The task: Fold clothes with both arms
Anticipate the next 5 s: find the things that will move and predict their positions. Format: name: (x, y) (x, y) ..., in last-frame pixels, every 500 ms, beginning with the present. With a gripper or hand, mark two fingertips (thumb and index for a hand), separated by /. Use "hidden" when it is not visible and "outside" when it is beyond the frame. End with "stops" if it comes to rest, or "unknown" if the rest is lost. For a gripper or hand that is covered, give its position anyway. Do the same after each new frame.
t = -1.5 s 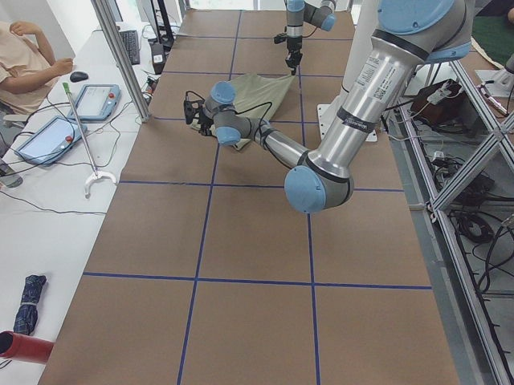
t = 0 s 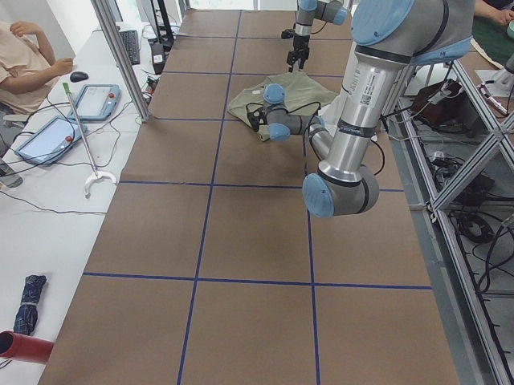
olive green shirt: (280, 101) (280, 101) (280, 101) (268, 108) (258, 113) (248, 116) (239, 118) stops
robot's left gripper: (272, 136)/(266, 125) (271, 141)/(266, 131) (265, 138)/(264, 137) (238, 139)/(238, 139) (194, 133)/(193, 132) (180, 133)/(180, 129) (187, 135)/(186, 125) (190, 136)/(189, 126) (194, 137)/(193, 127) stops
robot's right gripper: (290, 73)/(300, 70) (280, 71)/(290, 69) (280, 71)/(290, 69) (279, 71)/(289, 69) (277, 76)/(287, 74) (276, 78)/(286, 77) (277, 91)/(287, 88) (280, 102)/(290, 99) (279, 104)/(289, 101) (277, 105)/(288, 102) (278, 106)/(286, 104)

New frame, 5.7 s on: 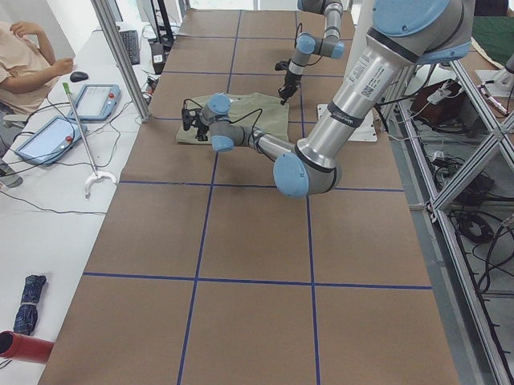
robot's left gripper: (198, 138)/(197, 128) (232, 140)/(229, 130) (274, 140)/(270, 131) (284, 148)/(280, 140) (288, 148)/(284, 141) (287, 143)/(287, 143) (289, 137)/(289, 136) (304, 116)/(304, 115) (288, 99)/(287, 99) (256, 104)/(256, 104) (237, 113)/(236, 113)
robot's right gripper: (282, 105)/(282, 105) (282, 103)/(282, 103) (282, 101)/(282, 101) (282, 101)/(282, 100) (282, 100)/(282, 100) (282, 100)/(282, 100) (283, 99)/(284, 99) (292, 85)/(292, 85) (276, 74)/(276, 74) (250, 76)/(251, 76) (236, 84)/(237, 84)

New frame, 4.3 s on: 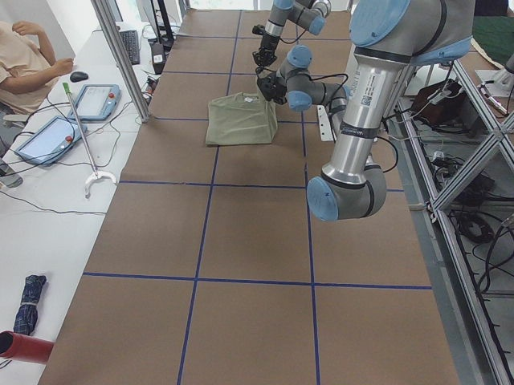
olive green shirt: (243, 120) (240, 120) (237, 121) (234, 121) stops
hand on the left: (18, 33)/(13, 29) (18, 33)/(13, 30) (18, 34)/(13, 30) (18, 33)/(13, 30) (18, 33)/(13, 30) (18, 32)/(13, 28) (16, 29)/(10, 24) (21, 23)/(17, 17) (32, 16)/(34, 8) (36, 18)/(40, 7) (36, 18)/(41, 6)
robot's left gripper: (269, 100)/(269, 100) (244, 110)/(244, 109) (230, 119)/(230, 118) (218, 125)/(218, 124) (202, 140)/(201, 137) (198, 149)/(194, 133) (191, 161)/(194, 142) (181, 195)/(192, 174) (173, 239)/(188, 215) (186, 250)/(198, 224) (197, 247)/(210, 221)
robot's right gripper: (259, 75)/(259, 75) (242, 80)/(242, 80) (230, 86)/(231, 86) (222, 90)/(223, 90) (210, 94)/(212, 93) (198, 81)/(208, 78) (203, 58)/(212, 53) (213, 22)/(217, 16) (230, 7)/(231, 0) (237, 9)/(238, 2) (242, 11)/(243, 4)

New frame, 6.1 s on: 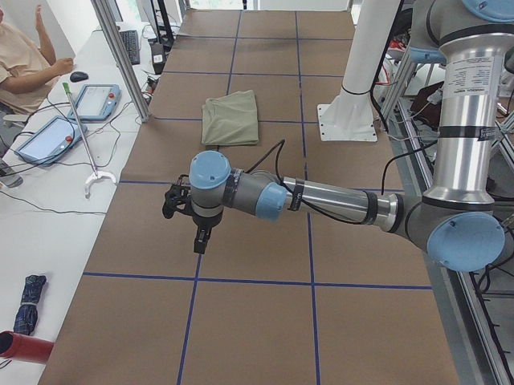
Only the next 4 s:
hand on the left: (35, 18)/(39, 6) (31, 17)/(33, 7) (27, 18)/(28, 9) (34, 28)/(33, 20) (40, 39)/(38, 33) (45, 58)/(48, 56) (51, 74)/(56, 75) (56, 77)/(61, 79) (59, 79)/(64, 81)
hand on the right: (70, 59)/(73, 63) (70, 59)/(73, 63) (69, 58)/(72, 62) (50, 41)/(55, 43) (36, 30)/(42, 30) (45, 56)/(51, 58) (54, 78)/(59, 81) (61, 81)/(65, 87) (67, 83)/(70, 91)
robot's left gripper: (202, 249)/(210, 222) (201, 253)/(211, 226) (203, 259)/(214, 232) (205, 259)/(216, 233) (206, 259)/(217, 233) (209, 260)/(218, 233) (212, 258)/(220, 230) (213, 254)/(222, 227) (216, 265)/(224, 238)

